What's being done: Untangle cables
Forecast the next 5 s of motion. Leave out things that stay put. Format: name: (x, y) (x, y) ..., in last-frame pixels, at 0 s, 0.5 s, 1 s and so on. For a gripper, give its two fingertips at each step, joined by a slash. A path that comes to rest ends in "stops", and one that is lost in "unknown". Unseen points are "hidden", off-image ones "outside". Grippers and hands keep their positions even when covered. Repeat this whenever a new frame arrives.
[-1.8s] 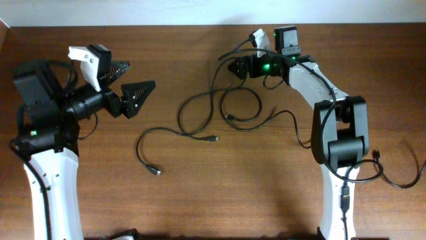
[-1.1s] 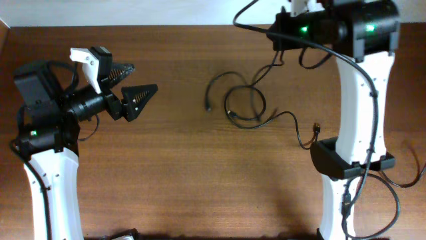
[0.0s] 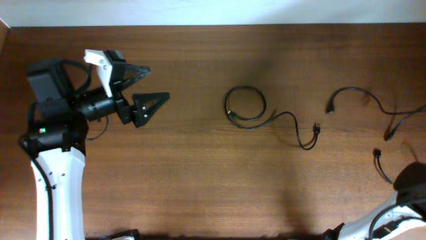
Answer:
long black cable: (396, 110) hidden hidden hidden hidden (386, 95) (386, 95) (397, 105) (409, 114) stops
robot's left gripper: (147, 70)/(165, 93) (185, 76)/(200, 106) (185, 80)/(200, 109) (185, 81)/(200, 110) (189, 82)/(201, 113) (188, 81)/(201, 112) (188, 78)/(201, 111) (188, 77)/(201, 111) (188, 79)/(201, 112) (175, 71)/(195, 100) (155, 71)/(183, 94)
robot's right gripper: outside outside outside outside (351, 80)/(364, 96) (365, 98)/(386, 121) (409, 88)/outside outside outside (370, 109)/(416, 124) (274, 119)/(298, 108)

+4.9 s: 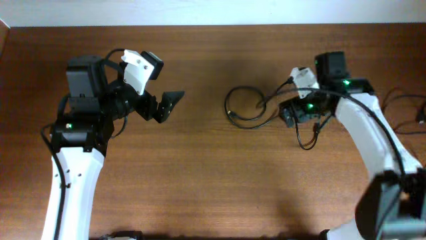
black cable with looped end: (268, 118) (267, 119) (275, 74) (379, 59) (401, 62) (398, 65) (394, 69) hidden (394, 69) stops
robot's left gripper: (155, 70)/(183, 93) (156, 74)/(183, 96) (156, 76)/(183, 98) (157, 76)/(184, 98) (176, 80)/(200, 106) (193, 84)/(216, 112) (176, 75)/(204, 99) (135, 73)/(170, 86) (122, 77)/(161, 90) (128, 91)/(165, 104) (144, 116)/(177, 129)
robot's right gripper: (282, 115)/(309, 104) (274, 123)/(291, 117) (292, 57)/(292, 57) outside outside (413, 67)/outside outside (337, 55)/(385, 63) (304, 74)/(348, 72) (308, 138)/(349, 136) (285, 124)/(320, 121)

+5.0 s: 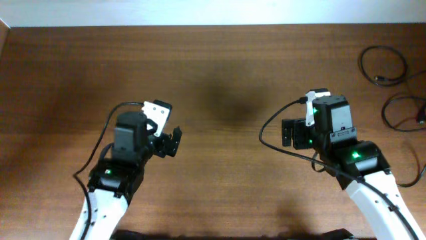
robot's left gripper: (144, 116)/(177, 129) (134, 132)/(168, 140) stops
robot's right gripper: (285, 124)/(320, 121) (291, 142)/(326, 141) (289, 143)/(324, 142) (296, 142)/(332, 141) (296, 149)/(331, 148) (285, 167)/(317, 164) (304, 154)/(340, 157) (321, 166)/(358, 172) (315, 150)/(350, 152) (310, 144)/(343, 146) (314, 143)/(347, 147)

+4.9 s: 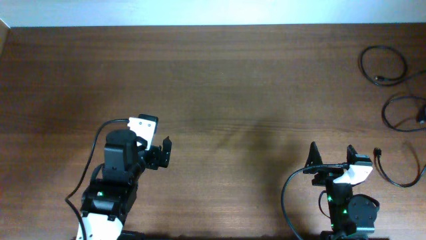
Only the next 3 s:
robot's left gripper: (133, 131)/(167, 139) (133, 131)/(167, 139) (133, 131)/(167, 139) (107, 148)/(145, 149) stops

